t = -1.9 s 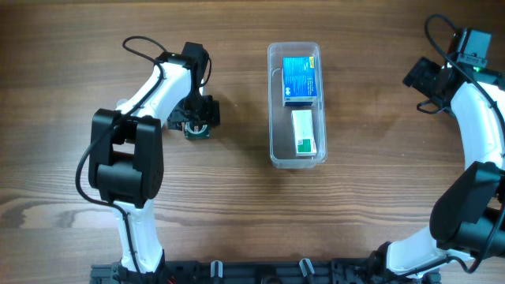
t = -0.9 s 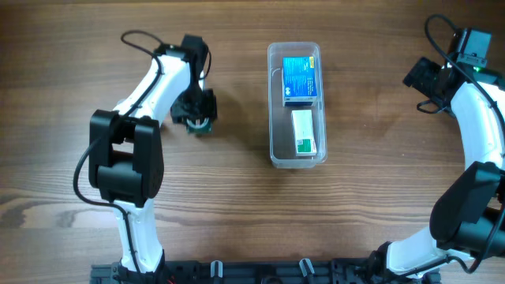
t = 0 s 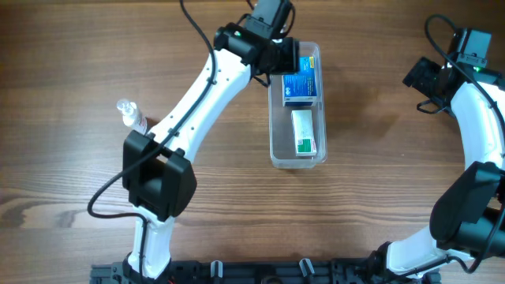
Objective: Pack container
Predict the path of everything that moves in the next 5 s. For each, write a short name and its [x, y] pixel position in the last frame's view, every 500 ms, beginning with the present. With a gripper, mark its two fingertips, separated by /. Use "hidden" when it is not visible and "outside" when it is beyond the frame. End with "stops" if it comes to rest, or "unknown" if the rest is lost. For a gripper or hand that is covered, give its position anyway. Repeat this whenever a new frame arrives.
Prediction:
robot's left gripper: [276, 62]/[300, 60] [293, 56]/[317, 56] [296, 60]/[319, 59] [292, 68]/[316, 67] [291, 69]/[316, 67] [289, 66]/[318, 64] [166, 46]/[210, 39] [73, 89]/[118, 74] [102, 93]/[143, 95] [112, 102]/[149, 106] [113, 107]/[150, 110]

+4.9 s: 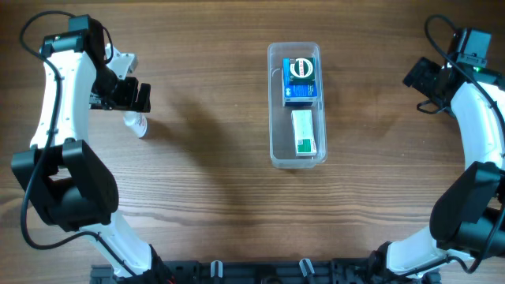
small white bottle: [133, 119] [133, 119] [133, 119] [133, 119] [133, 119] [133, 119] [133, 119] [133, 119] [133, 119] [134, 118] [155, 109]
robot's left gripper: [113, 107]/[150, 110] [114, 108]/[149, 111] [115, 109]/[151, 113] [117, 111]/[151, 114] [122, 111]/[147, 114] [124, 113]/[145, 115] [126, 114]/[143, 115] [127, 117]/[143, 118] [127, 114]/[140, 115] [129, 115]/[137, 115] [146, 112]/[154, 111]

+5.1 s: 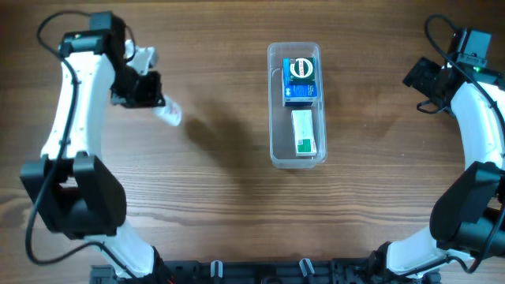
small white bottle: [160, 106] [233, 81] [274, 95] [282, 108] [285, 117] stops
robot's left gripper: [156, 104]/[164, 104] [234, 79]/[244, 81] [268, 91]/[278, 92] [278, 105]/[288, 106] [277, 115]/[287, 116] [276, 114]/[285, 114] [281, 116]/[291, 117] [278, 118]/[291, 119] [278, 116]/[294, 117] [227, 91]/[270, 91] [175, 94]/[215, 90]

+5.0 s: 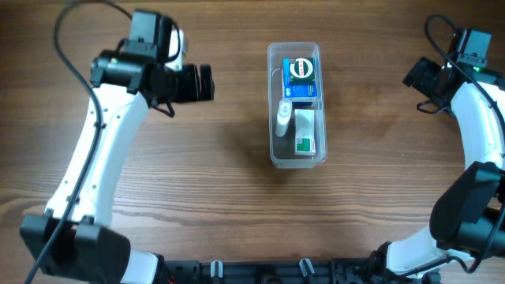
robot's left gripper: [175, 94]/[215, 90] [186, 120]/[222, 119] [199, 110]/[231, 122] [179, 132]/[216, 151] [163, 143]/[202, 156] [149, 149]/[188, 156] stops
robot's right gripper: [414, 78]/[447, 101] [414, 78]/[447, 101] [414, 78]/[447, 101] [414, 78]/[447, 101] [414, 78]/[447, 100] [414, 78]/[447, 100] [414, 78]/[447, 100] [414, 78]/[447, 100] [382, 67]/[424, 83] [360, 136]/[402, 134] [367, 144]/[412, 141]

